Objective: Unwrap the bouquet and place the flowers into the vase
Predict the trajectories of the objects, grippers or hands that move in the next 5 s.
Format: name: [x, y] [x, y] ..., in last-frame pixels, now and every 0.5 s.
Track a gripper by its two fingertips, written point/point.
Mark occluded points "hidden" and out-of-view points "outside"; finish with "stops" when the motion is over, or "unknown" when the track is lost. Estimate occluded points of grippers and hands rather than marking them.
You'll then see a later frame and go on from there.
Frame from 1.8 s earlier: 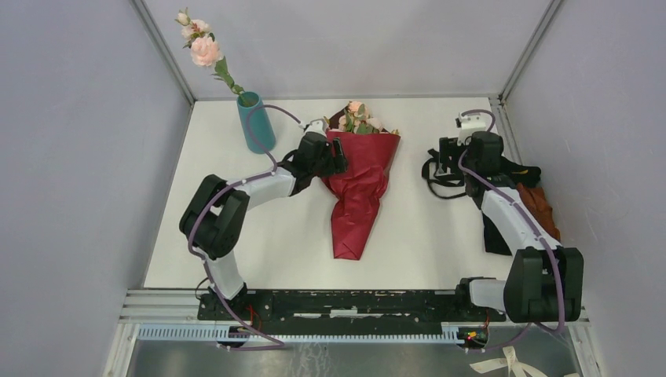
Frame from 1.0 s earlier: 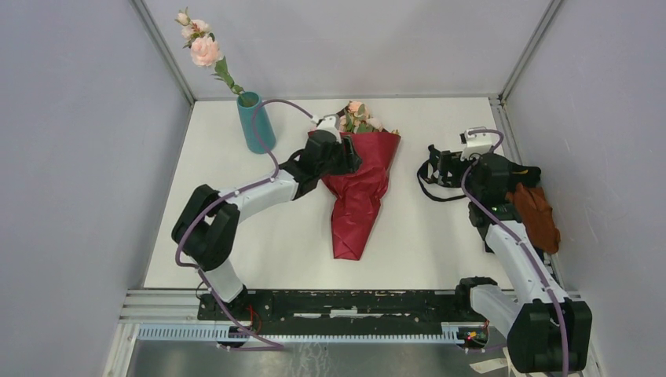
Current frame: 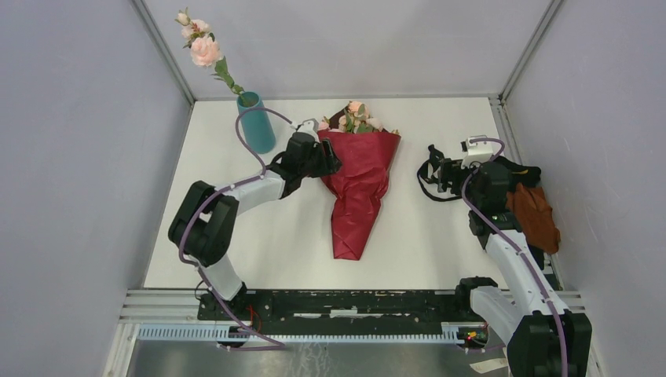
red and brown wrapping paper: [360, 185] [360, 185] [364, 187] [360, 188] [360, 188] [360, 188] [364, 181] [365, 167] [365, 165] stops
pale pink rose stem with bud: [356, 164] [356, 164] [356, 164] [357, 164] [357, 164] [357, 164] [359, 157] [360, 145] stops
pink rose stem with two blooms: [340, 167] [340, 167] [340, 167] [340, 167] [340, 167] [340, 167] [343, 161] [344, 149] stops
peach rose stem with small blooms: [359, 167] [359, 167] [359, 167] [361, 167] [361, 167] [361, 167] [363, 160] [364, 149] stops
single peach rose stem: [369, 175] [369, 175] [371, 177] [371, 178] [371, 178] [371, 178] [373, 171] [374, 160] stops
robot's left gripper: [327, 166]/[341, 164] [341, 173]/[354, 172] [402, 179]/[417, 182] [389, 192]/[405, 197] [374, 174]/[393, 179] [327, 215]/[344, 216] [347, 216]/[363, 217] [342, 190]/[358, 189] [362, 185]/[380, 188] [351, 226]/[369, 232] [350, 222]/[369, 227]
robot's right gripper: [439, 171]/[464, 168] [439, 171]/[464, 168] [449, 165]/[476, 164] [451, 163]/[478, 163] [433, 173]/[458, 170] [410, 200]/[432, 195] [396, 212]/[416, 208] [401, 185]/[423, 183] [398, 171]/[417, 168] [383, 181]/[383, 181] [398, 171]/[399, 171]

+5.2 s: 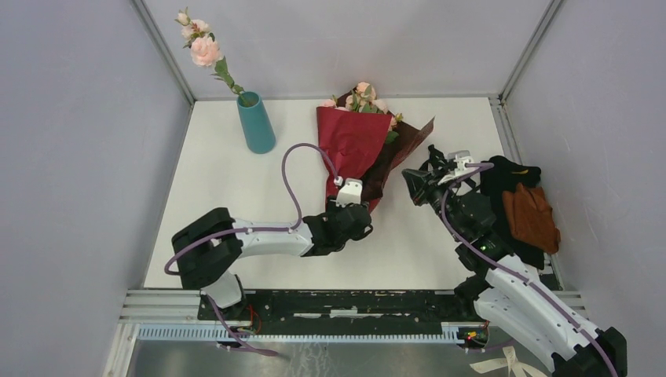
red and brown wrapping paper: [367, 156] [369, 164] [376, 167] [381, 169] [381, 169] [378, 169] [371, 170] [363, 171] stops
robot's left gripper: [341, 214]/[360, 218] [322, 202]/[342, 203] [303, 204]/[323, 202] [301, 199]/[321, 197] [300, 199]/[320, 197] [298, 198]/[318, 196] [293, 199]/[312, 196] [313, 189]/[333, 187] [346, 173]/[364, 172] [359, 188]/[375, 188] [309, 175]/[326, 170]
robot's right gripper: [403, 170]/[404, 169] [390, 178]/[392, 177] [368, 186]/[372, 185] [365, 195]/[368, 194] [354, 183]/[357, 182] [324, 181]/[326, 180] [292, 196]/[294, 194] [318, 194]/[321, 192] [352, 178]/[356, 177] [365, 199]/[369, 198] [374, 232]/[377, 230]

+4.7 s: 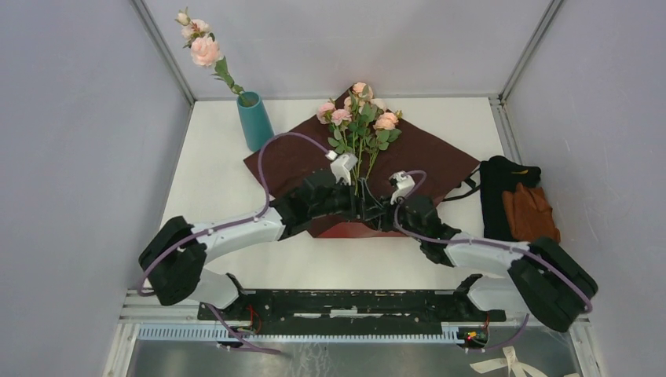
pale pink rose stem with bud: [360, 144] [360, 144] [360, 144] [360, 144] [360, 144] [360, 144] [360, 144] [357, 143] [352, 141] [349, 139] [353, 132]
robot's left gripper: [366, 202]/[380, 204] [309, 185]/[326, 179] [313, 183]/[333, 178] [314, 170]/[334, 165] [315, 171]/[334, 166] [316, 168]/[335, 163] [297, 188]/[316, 182] [284, 191]/[310, 182] stops
robot's right gripper: [364, 214]/[368, 213] [377, 239]/[381, 237] [374, 234]/[380, 231] [358, 240]/[364, 235] [353, 264]/[358, 259] [357, 208]/[360, 206] [353, 149]/[362, 147] [355, 146]/[365, 144] [355, 162]/[364, 160] [361, 157]/[361, 157] [362, 140]/[362, 140]

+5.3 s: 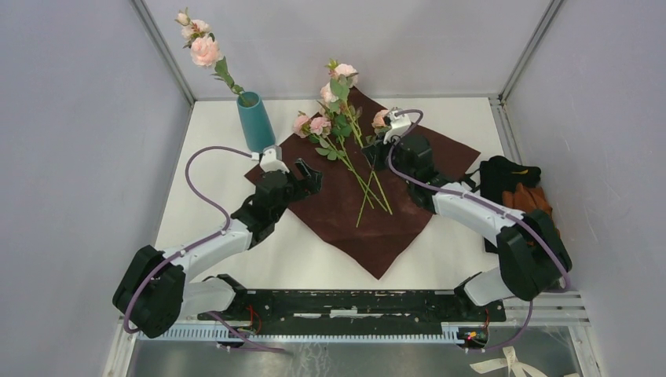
pale pink rose stem with bud: [355, 128] [346, 137] [337, 142] [330, 146] [331, 141] [315, 107] [286, 52] [265, 40] [228, 37] [230, 41] [240, 51]
robot's left gripper: [298, 180]/[321, 173] [331, 157]/[346, 156] [334, 154]/[344, 154] [335, 158]/[343, 158] [342, 157]/[342, 157] [335, 113]/[335, 113] [292, 64]/[292, 64] [264, 40]/[264, 40] [225, 34]/[225, 34] [230, 35]/[230, 35] [241, 54]/[241, 54]
robot's right gripper: [363, 149]/[363, 149] [350, 170]/[350, 170] [347, 173]/[347, 173] [345, 175]/[345, 175] [345, 176]/[345, 176] [362, 175]/[372, 166] [371, 173]/[383, 165] [367, 175]/[378, 168] [366, 176]/[377, 168] [360, 180]/[370, 172] [361, 178]/[372, 171]

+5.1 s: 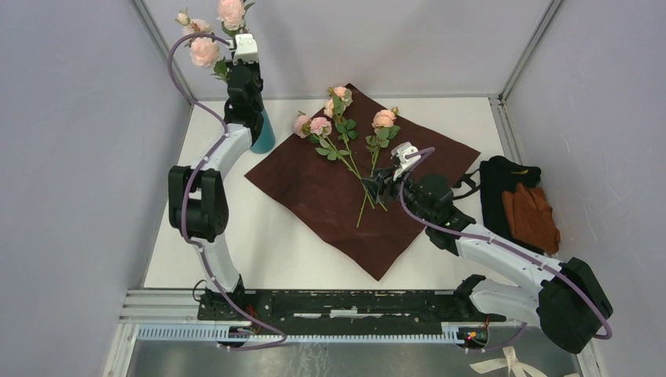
pale pink rose stem with bud: [241, 52] [250, 62] [251, 66] [251, 69] [255, 69] stops
robot's left gripper: [243, 57]/[243, 57] [249, 69]/[249, 69] [249, 77]/[249, 77] [240, 82]/[256, 80] [241, 81]/[258, 80] [238, 74]/[255, 72] [245, 81]/[264, 77] [233, 80]/[260, 73] [260, 100]/[290, 92] [282, 135]/[313, 131] [278, 146]/[309, 140]
robot's right gripper: [361, 178]/[372, 171] [362, 178]/[373, 171] [363, 178]/[373, 171] [363, 178]/[373, 170] [362, 178]/[372, 171] [361, 178]/[371, 171] [360, 179]/[370, 171] [359, 180]/[369, 172] [362, 175]/[374, 170] [345, 168]/[352, 162] [351, 177]/[356, 172]

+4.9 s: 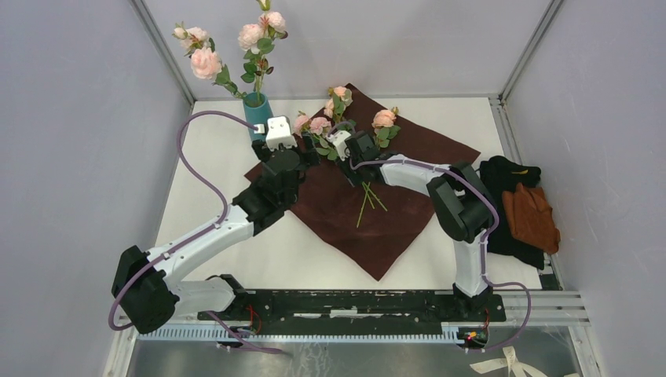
pink rose stem with two blooms: [336, 153] [339, 152] [339, 152] [339, 152] [339, 145] [338, 136] [340, 125] [340, 126] [339, 134] [330, 123] [298, 97]
robot's left gripper: [278, 145]/[309, 139] [279, 147]/[310, 142] [280, 148]/[311, 143] [283, 151]/[313, 146] [286, 152]/[316, 148] [309, 154]/[337, 153] [335, 160]/[357, 159] [349, 156]/[366, 153] [363, 151]/[364, 150] [358, 146]/[358, 146] [299, 114]/[299, 114]
robot's right gripper: [350, 178]/[355, 173] [350, 180]/[357, 174] [350, 173]/[357, 167] [357, 174]/[361, 170] [360, 173]/[360, 173] [361, 161]/[361, 161] [370, 159]/[370, 159] [368, 161]/[368, 161] [370, 167]/[370, 167] [363, 174]/[383, 155] [376, 175]/[402, 162]

